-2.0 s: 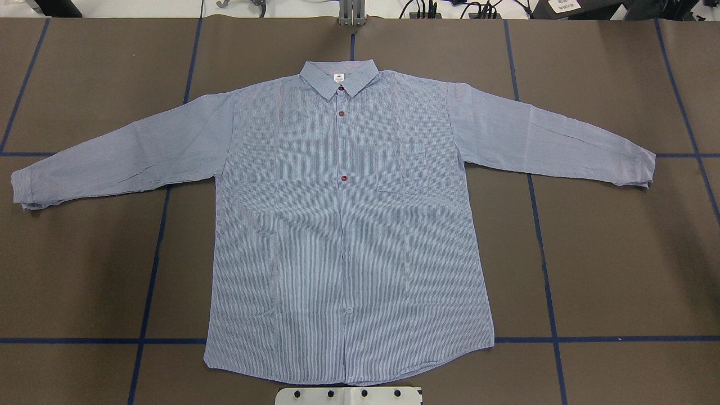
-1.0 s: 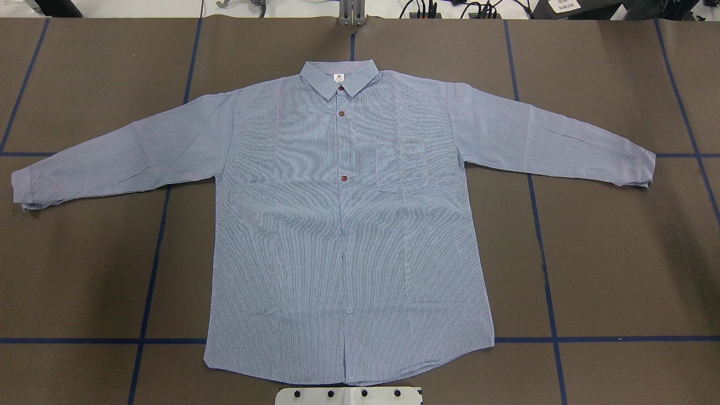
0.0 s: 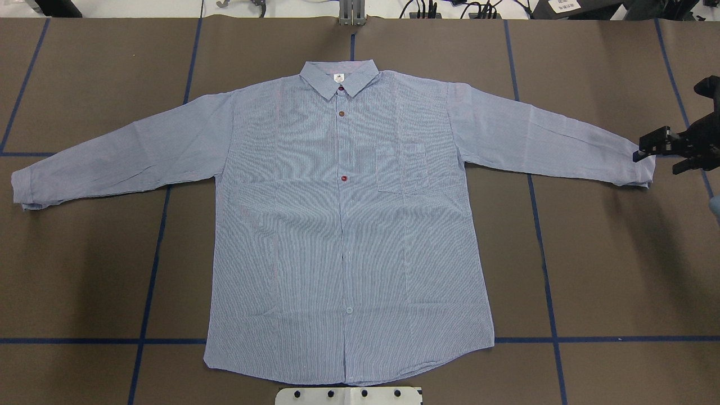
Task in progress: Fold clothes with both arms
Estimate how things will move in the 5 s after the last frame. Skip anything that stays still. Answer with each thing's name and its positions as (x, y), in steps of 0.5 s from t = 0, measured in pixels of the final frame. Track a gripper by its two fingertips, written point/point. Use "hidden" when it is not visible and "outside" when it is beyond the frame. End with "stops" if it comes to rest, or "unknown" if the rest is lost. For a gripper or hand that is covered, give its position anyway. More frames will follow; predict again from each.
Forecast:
blue striped shirt: (342, 215) (342, 215) (342, 215) (342, 215) (342, 215) (342, 215) (338, 216) (330, 217) (325, 218) (320, 219) (315, 221)
robot's right gripper: (636, 158)/(673, 169) (620, 165)/(657, 178) (628, 173)/(662, 188) (639, 177)/(668, 191) (636, 172)/(661, 186) (634, 170)/(657, 184) (633, 166)/(634, 167) (572, 124)/(572, 124) (443, 107)/(443, 107) (341, 105)/(341, 105) (294, 109)/(294, 109)

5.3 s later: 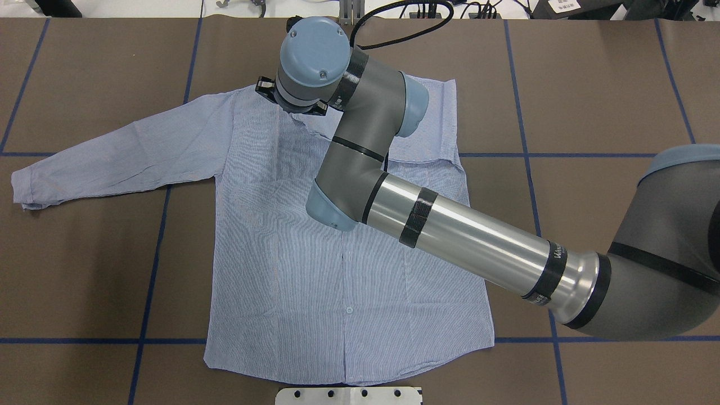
robot's left gripper: outside outside outside outside outside outside/(15, 134) outside/(21, 155) (7, 183)/(35, 175) (12, 191)/(34, 184) (27, 187)/(28, 187) (70, 141)/(70, 141)
robot's right gripper: (287, 107)/(287, 107) (275, 103)/(275, 103) (266, 101)/(272, 103) (240, 93)/(282, 112) (281, 106)/(319, 129) (349, 115)/(385, 139) (376, 106)/(412, 132) (393, 101)/(428, 129) (395, 102)/(431, 130) (397, 98)/(433, 126) (432, 84)/(470, 112)

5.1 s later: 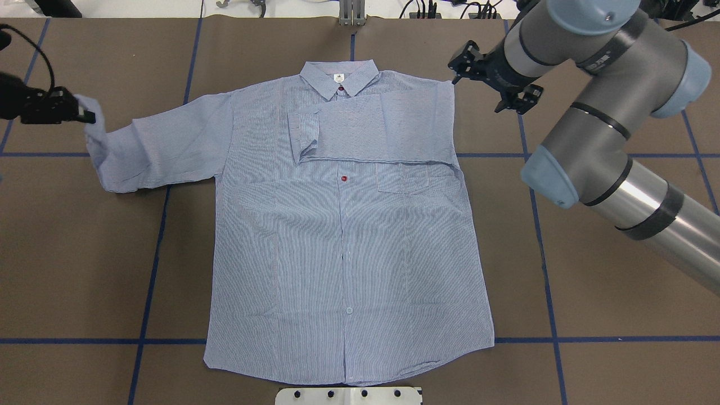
blue striped shirt: (322, 222) (337, 227) (345, 230) stops
robot's left gripper: (93, 122)/(94, 122) (251, 101)/(251, 101) (376, 108)/(376, 107) (404, 125)/(404, 125) (415, 132)/(433, 119) (391, 144)/(428, 116) (302, 169)/(337, 145) (255, 173)/(291, 154) stops
robot's right gripper: (453, 82)/(492, 108) (534, 82)/(577, 99) (561, 87)/(605, 101) (562, 88)/(606, 101) (561, 87)/(605, 101) (512, 118)/(554, 139) (453, 218)/(491, 248) (473, 304)/(506, 335) (479, 317)/(507, 348) (472, 325)/(499, 353) (476, 327)/(498, 350)

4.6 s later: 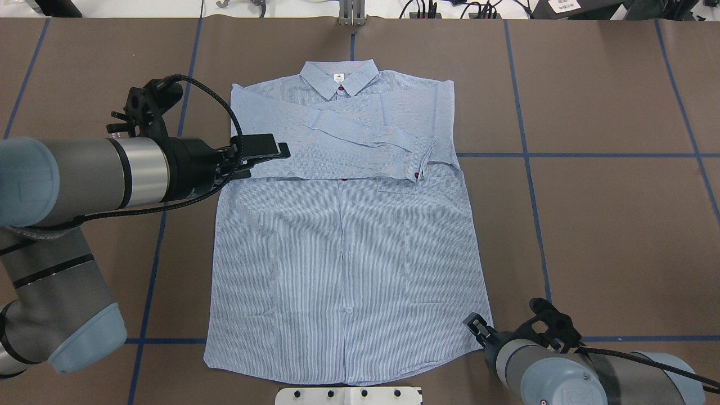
robot's left gripper: (251, 170)/(287, 151) (251, 171)/(287, 152) (249, 179)/(285, 159) (227, 269)/(266, 246) (193, 339)/(231, 318) (188, 364)/(225, 343) (190, 373)/(224, 354) (198, 371)/(227, 355) (201, 368)/(224, 355) (206, 362)/(218, 355) (211, 358)/(211, 357)
robot's right gripper: (473, 325)/(498, 353) (477, 327)/(498, 349) (485, 336)/(486, 336) stops

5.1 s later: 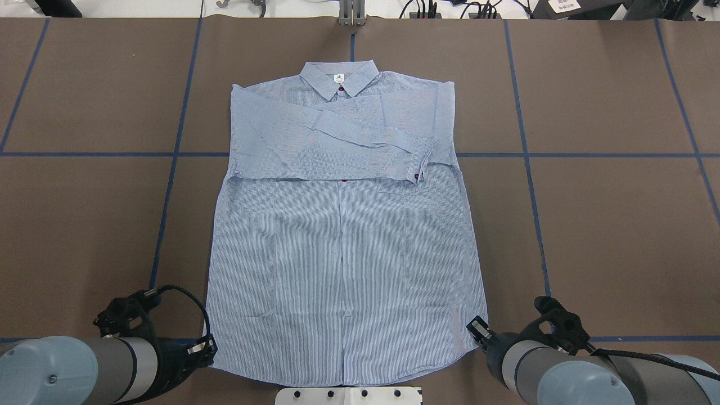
blue striped shirt: (345, 231) (346, 227) (345, 209) (343, 185) (342, 178) (344, 167) (347, 156) (346, 150) (345, 145) stops
robot's left gripper: (209, 358)/(209, 358) (208, 345)/(209, 344) (198, 273)/(198, 273) (185, 247)/(186, 247) (181, 238)/(181, 238) (197, 207)/(197, 207) (210, 162)/(210, 162) (210, 133)/(211, 133) (219, 111)/(219, 111) (224, 89)/(224, 88) (228, 81)/(228, 81)
robot's right gripper: (480, 339)/(480, 340) (483, 332)/(483, 333) (489, 290)/(489, 290) (501, 251)/(501, 251) (497, 229)/(497, 230) (489, 183)/(489, 184) (488, 140)/(488, 141) (477, 110)/(477, 111) (465, 90)/(465, 91) (463, 73)/(463, 73) (461, 73)/(462, 74)

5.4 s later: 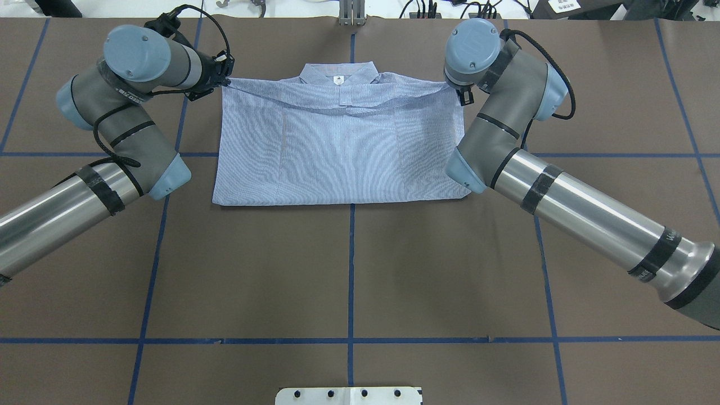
blue striped shirt: (342, 139) (342, 139) (342, 139) (342, 139) (342, 139) (342, 139) (342, 139) (341, 139) (359, 182) (380, 230) (401, 276)
robot's left gripper: (227, 82)/(228, 82) (225, 83)/(229, 80) (218, 66)/(226, 57) (205, 66)/(213, 57) (202, 68)/(211, 59) (202, 68)/(211, 60) (201, 69)/(210, 60) (200, 70)/(209, 61) (205, 68)/(214, 59) (226, 73)/(235, 64) (260, 100)/(270, 88)
robot's right gripper: (458, 82)/(458, 82) (456, 81)/(459, 91) (449, 73)/(458, 110) (448, 138)/(463, 180) (459, 169)/(475, 208) (458, 167)/(472, 202) (458, 169)/(470, 198) (461, 181)/(461, 182) (459, 199)/(459, 200) (461, 324)/(462, 325) outside

